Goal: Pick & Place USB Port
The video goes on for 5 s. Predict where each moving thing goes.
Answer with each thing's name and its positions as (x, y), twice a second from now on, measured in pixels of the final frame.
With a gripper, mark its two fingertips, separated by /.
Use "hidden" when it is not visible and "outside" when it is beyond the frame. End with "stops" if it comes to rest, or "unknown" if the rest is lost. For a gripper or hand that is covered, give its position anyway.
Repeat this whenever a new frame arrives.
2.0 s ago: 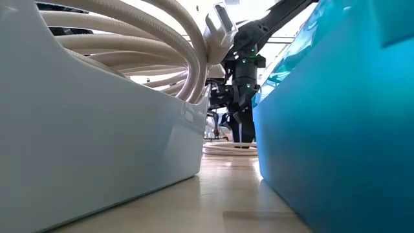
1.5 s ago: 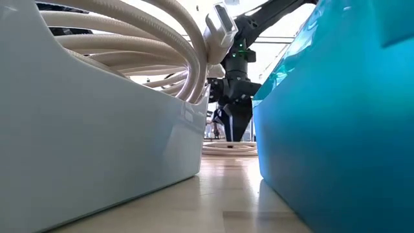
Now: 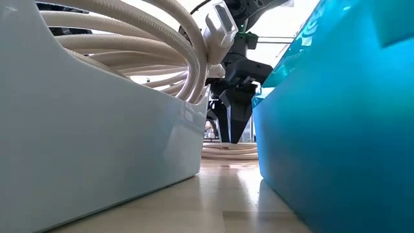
coiled white cable: (229, 151) (228, 152) (228, 152) (213, 119) (189, 62) (167, 19) (152, 30) (138, 42) (128, 44) (120, 40) (118, 44)
right gripper: (225, 148)/(234, 144) (219, 148)/(226, 148) (212, 148)/(218, 152) outside outside outside outside outside outside outside outside

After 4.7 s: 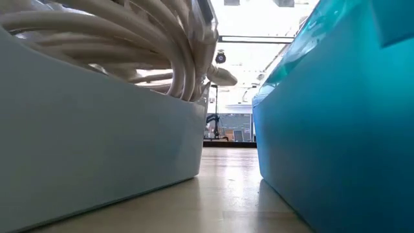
coiled white cable: (116, 39) (119, 48) (120, 52) stops

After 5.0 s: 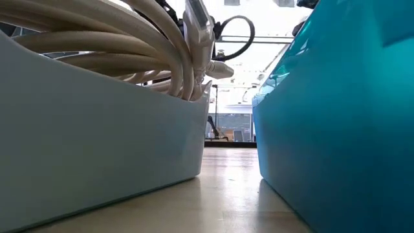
black cable bundle: hidden (228, 118) (211, 60) hidden hidden hidden hidden hidden hidden hidden hidden
left gripper: outside (202, 115)/(207, 116) (190, 56)/(197, 57) outside outside outside outside outside outside outside outside

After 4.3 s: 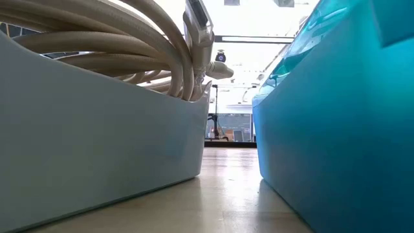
black cable bundle: hidden hidden hidden hidden hidden hidden (218, 0) (219, 1) (220, 1) (223, 2) (227, 2)

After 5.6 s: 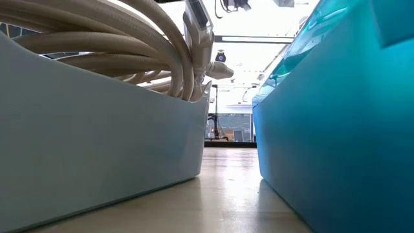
black cable bundle: (232, 3) (243, 2) (246, 2) (246, 2) (246, 2) hidden (263, 0) hidden (307, 0) (311, 0) hidden

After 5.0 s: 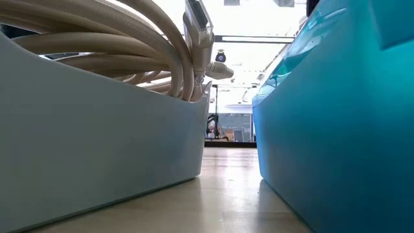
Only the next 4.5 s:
right gripper: outside outside outside outside outside outside (274, 76)/(278, 79) (236, 76)/(235, 75) (265, 53)/(258, 41) outside

